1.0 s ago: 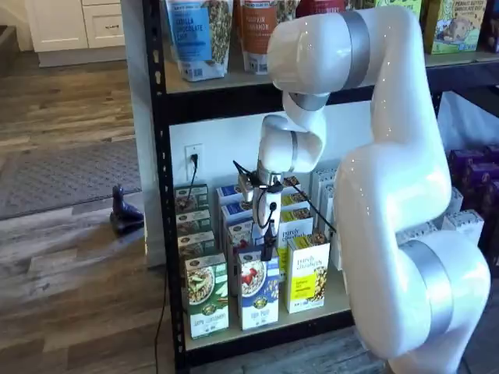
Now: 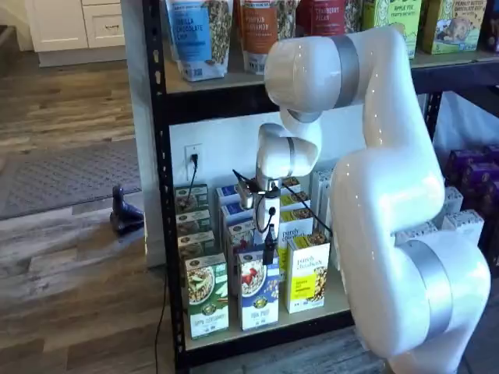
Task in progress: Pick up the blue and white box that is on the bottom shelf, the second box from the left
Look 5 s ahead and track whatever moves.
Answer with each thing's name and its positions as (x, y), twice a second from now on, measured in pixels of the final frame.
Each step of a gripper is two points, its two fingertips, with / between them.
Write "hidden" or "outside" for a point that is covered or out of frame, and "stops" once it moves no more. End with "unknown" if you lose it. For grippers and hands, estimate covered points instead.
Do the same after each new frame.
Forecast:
robot gripper: (267, 264)/(261, 249) (264, 266)/(259, 251) (262, 267)/(257, 252) (262, 265)/(257, 251) (263, 263)/(257, 249) (264, 270)/(258, 255) (266, 276)/(260, 261) (267, 281)/(261, 266) (266, 283)/(260, 269) (264, 285)/(259, 271) (262, 287)/(257, 274)

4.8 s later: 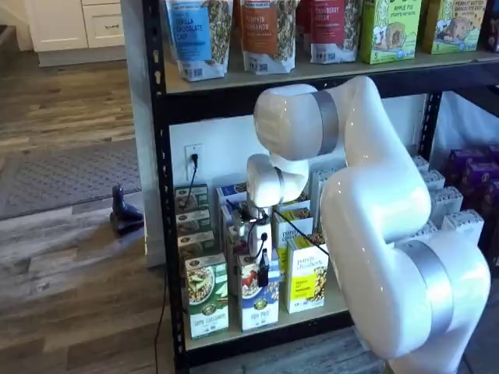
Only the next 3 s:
blue and white oatmeal box: (258, 289) (258, 290) (260, 293) (261, 297) (262, 301) (262, 299) (267, 297)

